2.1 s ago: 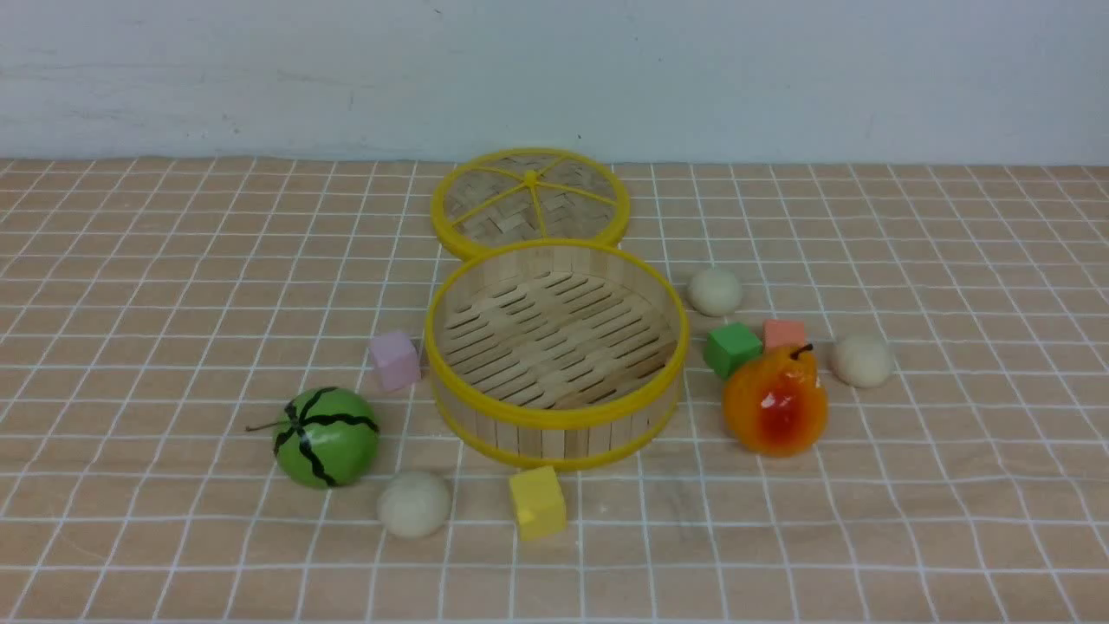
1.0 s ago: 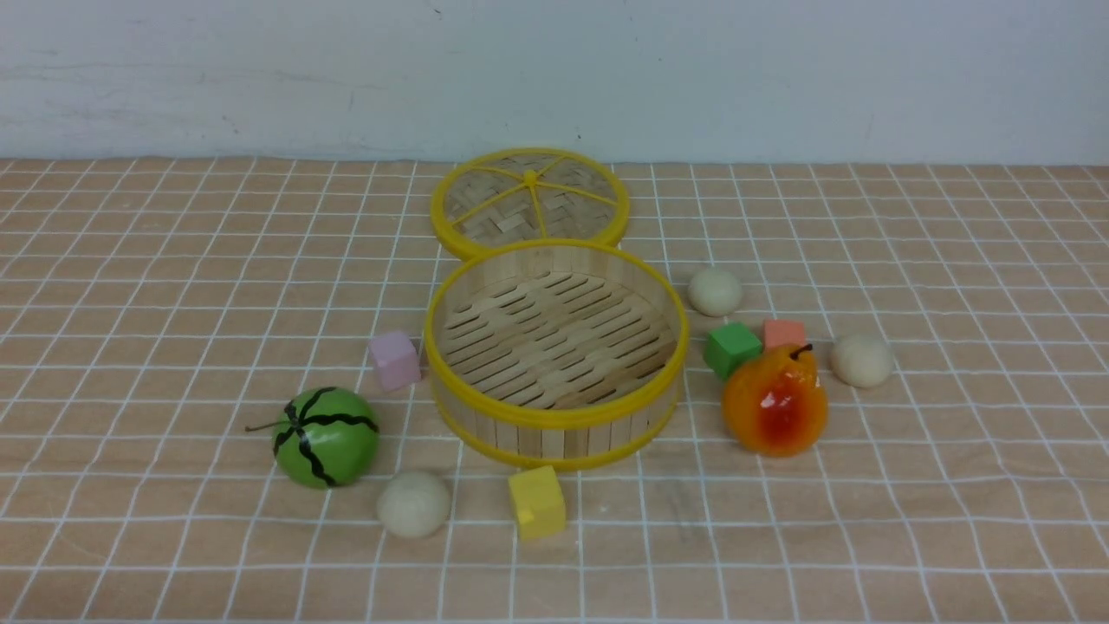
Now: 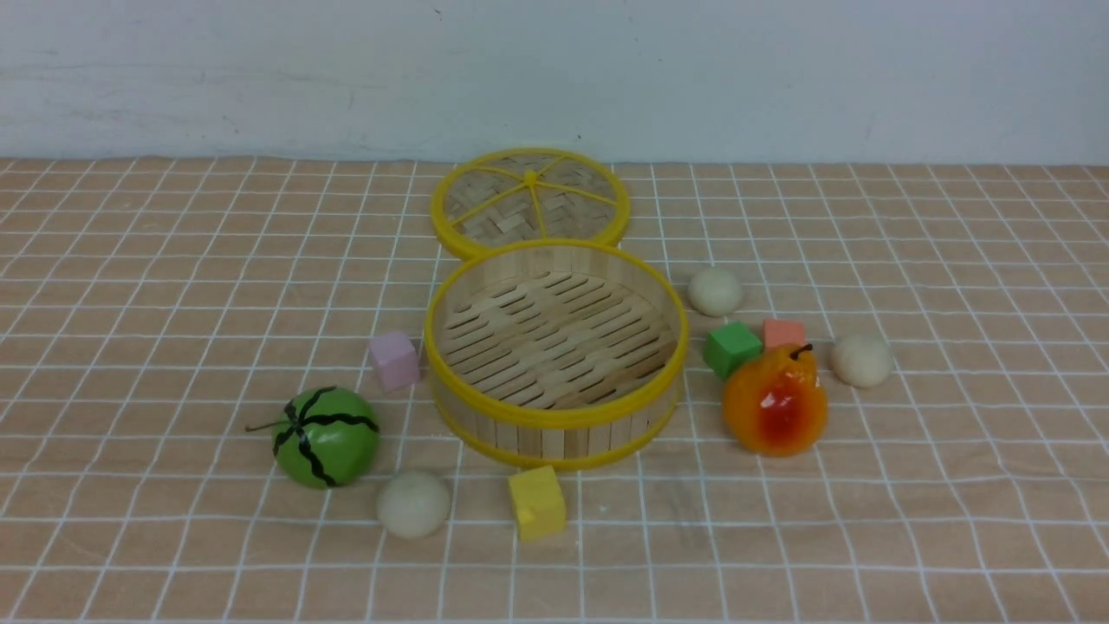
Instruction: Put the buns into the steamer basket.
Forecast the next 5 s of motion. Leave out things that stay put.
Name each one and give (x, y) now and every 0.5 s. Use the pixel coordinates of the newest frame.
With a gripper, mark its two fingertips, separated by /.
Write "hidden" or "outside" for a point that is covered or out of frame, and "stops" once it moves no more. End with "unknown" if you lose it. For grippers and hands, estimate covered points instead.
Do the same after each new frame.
white bun: (412, 504) (412, 504) (412, 504) (412, 504) (414, 506) (435, 464) (462, 410) (489, 357) (495, 348) stops
robot's left gripper: outside (97, 321)/(140, 308) (323, 449)/(363, 447) (402, 443)/(436, 446) (425, 461)/(456, 464) (448, 404)/(449, 404) (501, 250)/(502, 250) (486, 304)/(511, 304) (328, 95)/(403, 90) (17, 252)/(71, 250) (106, 424)/(106, 424)

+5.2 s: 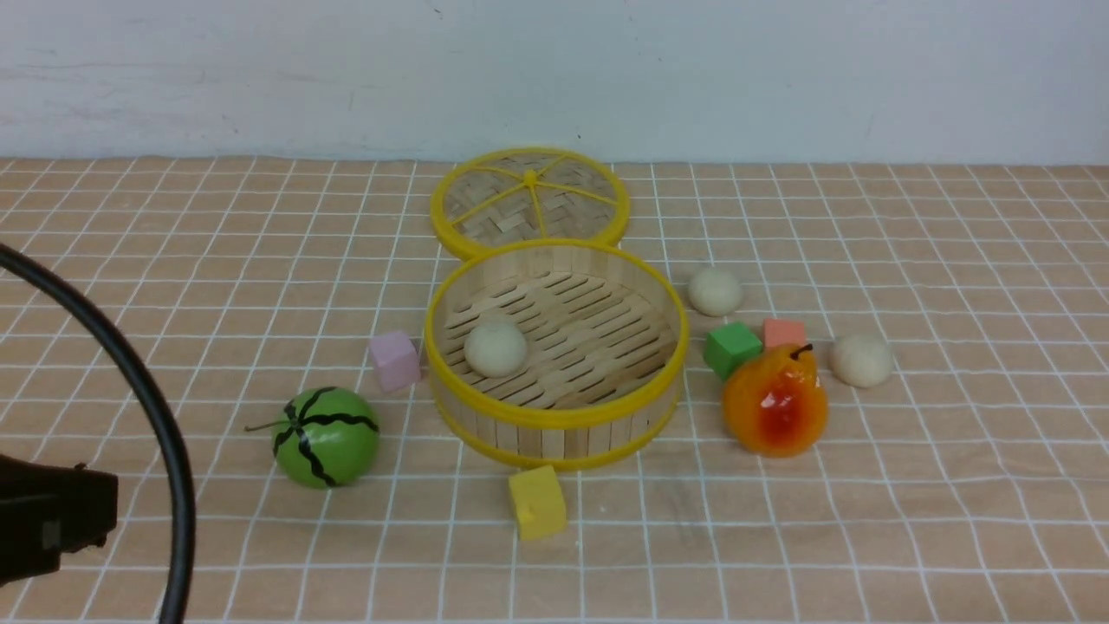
robot's left gripper: (109, 422)/(109, 422) outside outside outside stops
robot's right gripper: outside outside outside outside outside outside outside outside (949, 352)/(983, 358) (876, 333)/(908, 335) (845, 342)/(873, 346)

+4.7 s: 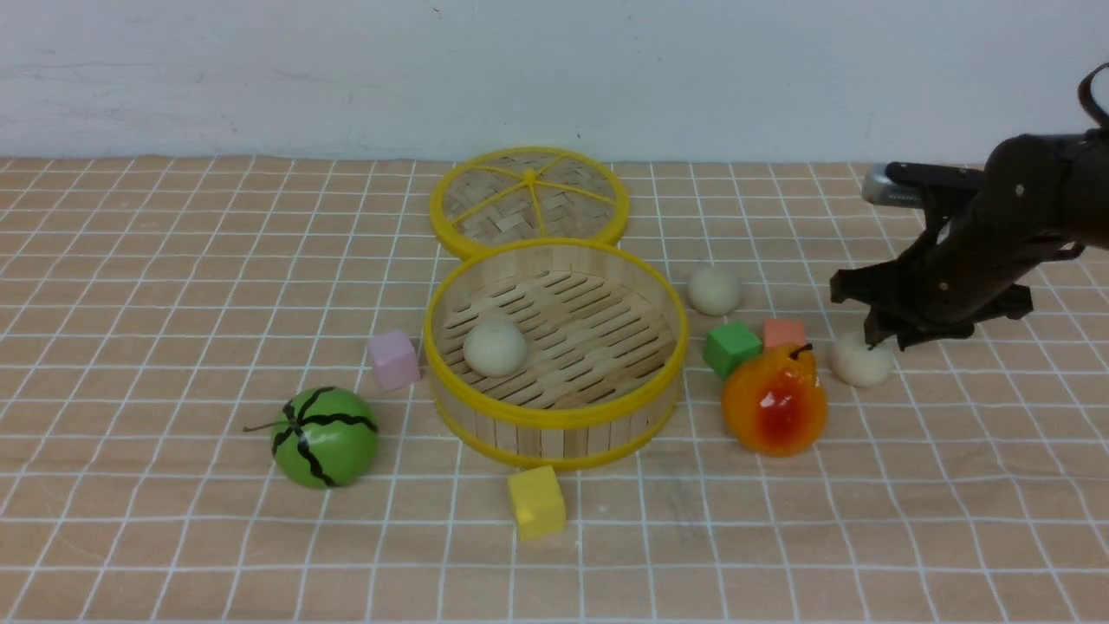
white bun: (861, 359) (858, 359) (768, 241) (594, 371) stops
white bun: (714, 291) (714, 291) (714, 291) hidden (714, 291) (713, 291) (713, 291) (712, 291) (684, 168) (581, 234) (590, 268)
robot's right gripper: (866, 334)/(896, 336) (851, 341)/(865, 343) (773, 215)/(776, 215) (588, 347)/(598, 346) (657, 249)/(707, 242) (719, 246)/(746, 241) (710, 271)/(736, 270) (715, 279)/(719, 279) (689, 147)/(691, 147) (549, 256)/(552, 256) (571, 304)/(577, 303)

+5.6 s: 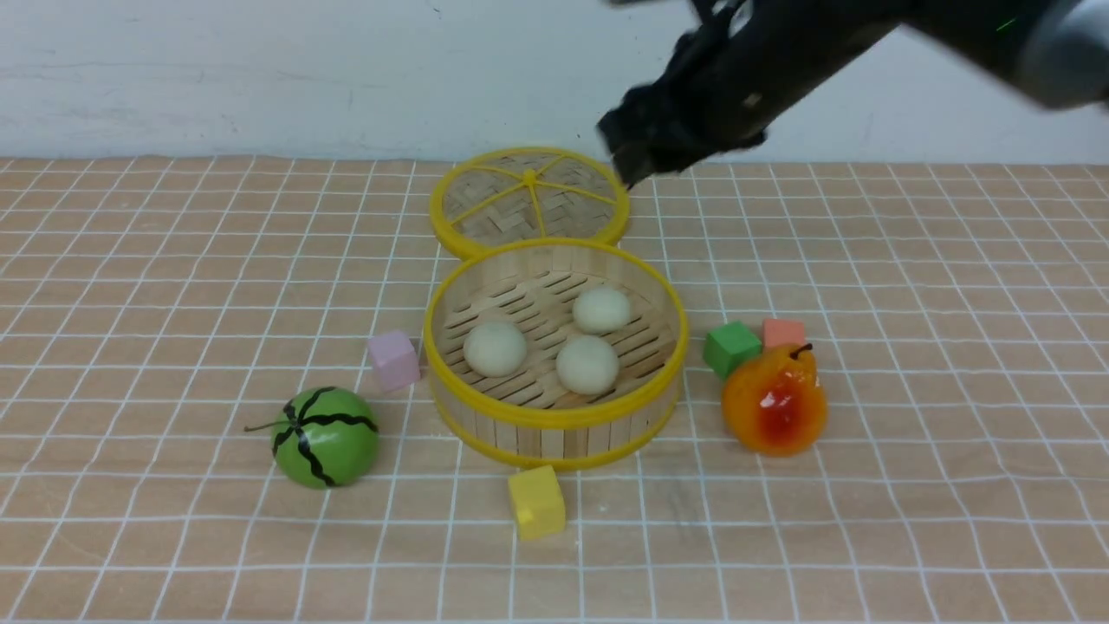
robot's right gripper: (619, 168)/(665, 153) (962, 6)/(964, 5) outside outside outside outside outside outside stops

